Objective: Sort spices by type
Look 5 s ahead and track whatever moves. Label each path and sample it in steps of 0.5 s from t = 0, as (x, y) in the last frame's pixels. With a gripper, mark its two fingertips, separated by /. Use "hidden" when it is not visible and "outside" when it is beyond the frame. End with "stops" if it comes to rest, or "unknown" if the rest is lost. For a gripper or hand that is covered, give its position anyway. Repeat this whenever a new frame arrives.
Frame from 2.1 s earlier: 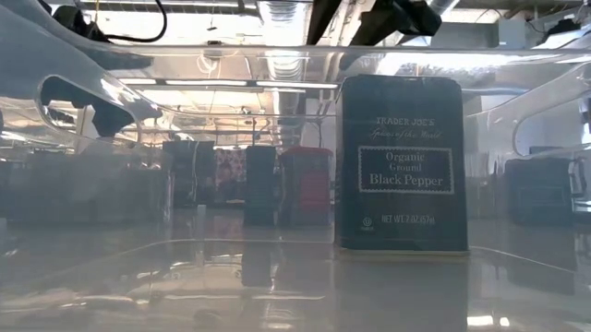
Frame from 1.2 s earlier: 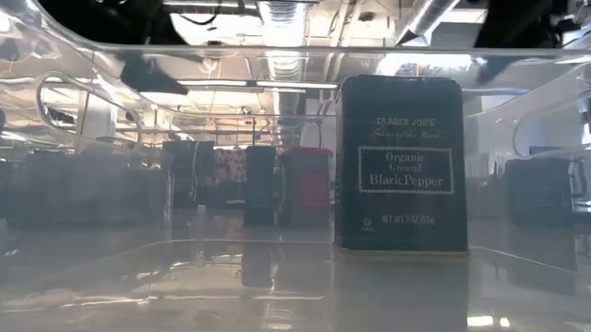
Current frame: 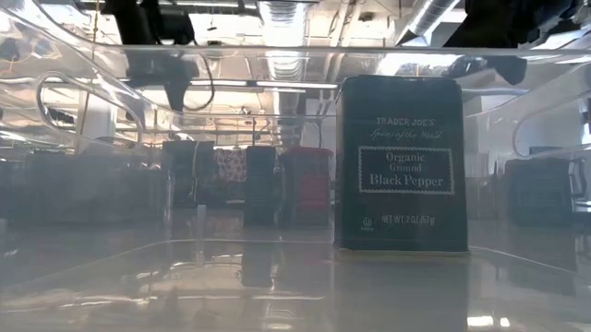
red-lidded spice container: (155, 184) (155, 184) (155, 184) (154, 171) (161, 118) (166, 71) (144, 76) (110, 106) (94, 145) (94, 164) (98, 173)
robot's left gripper: (146, 128)/(176, 121) (145, 161)/(173, 159) (144, 170)/(164, 169) (144, 164)/(159, 163) (153, 96)/(165, 86) (181, 45)/(188, 22) (140, 62)/(141, 43) (117, 80)/(109, 66) (108, 115)/(93, 104) (116, 136)/(96, 128) (118, 143)/(99, 135)
robot's right gripper: (397, 62)/(403, 79) (393, 68)/(400, 83) (392, 68)/(400, 84) (390, 71)/(399, 86) (392, 72)/(400, 87) stops

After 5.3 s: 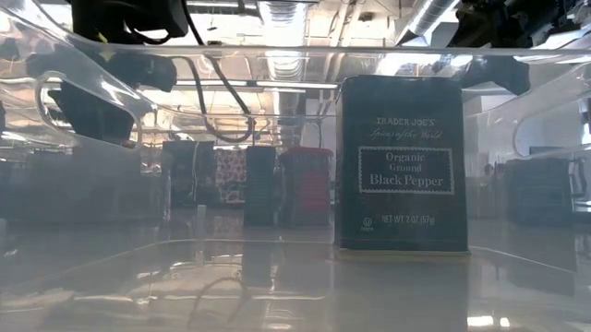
red-lidded spice container: (100, 178) (91, 181) (76, 182) (70, 183) (66, 183) stops
robot's left gripper: (122, 143)/(104, 137) (101, 134)/(79, 127) (87, 131)/(63, 123) (81, 143)/(56, 138) (83, 142)/(59, 140) (77, 143)/(52, 138) (84, 142)/(62, 140) (86, 142)/(65, 141) (86, 142)/(62, 140) (88, 124)/(64, 118) (142, 83)/(136, 63)

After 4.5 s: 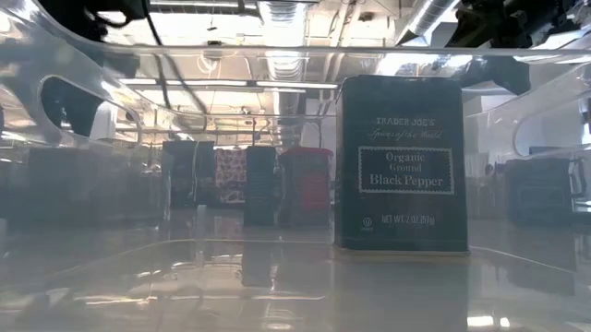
spice container with red lid and red label: (306, 186) (306, 186) (306, 186) (306, 186) (306, 186) (306, 186) (306, 186) (306, 186) (312, 186) (323, 186) (331, 186)
robot's left gripper: (88, 124)/(64, 118) (142, 83)/(136, 63) (213, 74)/(226, 50) (243, 83)/(283, 65) (217, 95)/(264, 87) (229, 104)/(276, 94) (220, 124)/(269, 114) (216, 129)/(265, 120) (217, 132)/(265, 124) (224, 144)/(273, 136) (229, 146)/(271, 139)
robot's right gripper: (394, 73)/(404, 89) (395, 74)/(405, 91) (428, 86)/(436, 101) (463, 95)/(465, 108) stops

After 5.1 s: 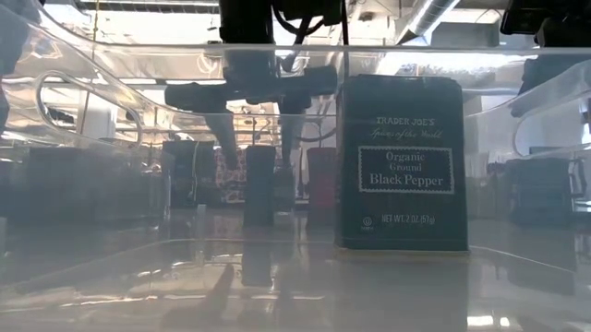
green black pepper tin: (260, 185) (255, 184) (253, 163) (274, 49) (263, 1) (239, 41) (249, 121) (253, 154) (252, 162) stops
robot's left gripper: (231, 146)/(269, 140) (238, 143)/(258, 140) (237, 118)/(254, 113) (257, 3)/outside outside outside (243, 55)/(233, 31) (248, 66)/(240, 41) (244, 80)/(236, 56) (247, 88)/(238, 62) (246, 87)/(237, 61)
robot's right gripper: (465, 95)/(464, 107) (465, 95)/(464, 107) (461, 89)/(459, 102) (455, 82)/(456, 98) (455, 87)/(456, 102) (455, 100)/(456, 113) stops

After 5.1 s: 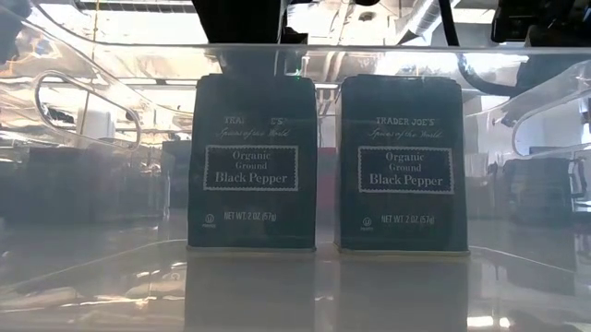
robot's left gripper: (246, 87)/(237, 61) (245, 86)/(233, 49) (234, 32)/outside outside outside (220, 24)/outside (207, 50)/(209, 29) (205, 65)/(205, 48) (199, 55)/(198, 38) (197, 61)/(194, 47) (196, 61)/(194, 45)
robot's right gripper: (455, 102)/(457, 115) (455, 102)/(456, 115) (454, 101)/(456, 114) (447, 91)/(450, 107) (430, 87)/(439, 108) (422, 81)/(432, 109) (399, 94)/(413, 115) (398, 93)/(413, 114) (437, 77)/(467, 86) (488, 54)/(530, 60) (521, 28)/(578, 37)

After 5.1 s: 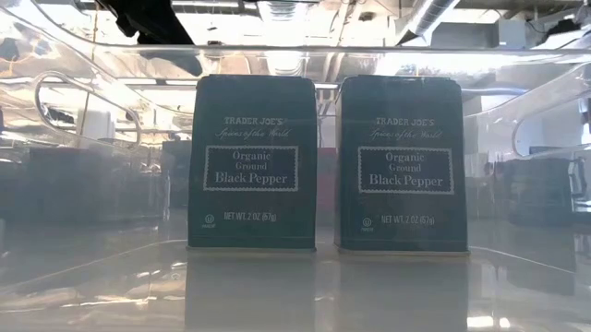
glass spice jar: hidden hidden hidden hidden hidden hidden hidden hidden hidden (499, 103) (469, 171)
robot's right gripper: (548, 13)/outside outside outside outside outside outside outside outside (504, 20)/(478, 39) (451, 71)/(414, 76) (458, 128)/(422, 132)

